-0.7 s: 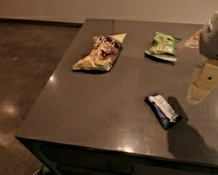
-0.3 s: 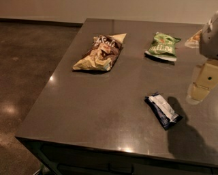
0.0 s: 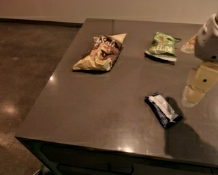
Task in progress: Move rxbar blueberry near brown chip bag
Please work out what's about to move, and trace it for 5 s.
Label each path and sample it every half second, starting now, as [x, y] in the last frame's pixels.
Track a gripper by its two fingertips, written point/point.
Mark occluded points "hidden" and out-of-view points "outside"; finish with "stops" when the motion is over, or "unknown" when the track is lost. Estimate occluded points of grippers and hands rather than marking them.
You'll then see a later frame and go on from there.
blue and white snack bar: [163, 111] [163, 111] [163, 111] [163, 111] [163, 111] [164, 112] [164, 114] [148, 102] [131, 90] [117, 81] [111, 75]
robot gripper with yellow fingers: [187, 105]/[182, 50] [170, 113]/[178, 61] [157, 121]/[173, 73] [148, 127]/[169, 84] [144, 128]/[166, 92] [147, 120]/[161, 99] [150, 113]/[155, 105] [135, 101]/[140, 94] [119, 89]/[125, 82] [105, 79]/[111, 73] [99, 74]/[105, 68]

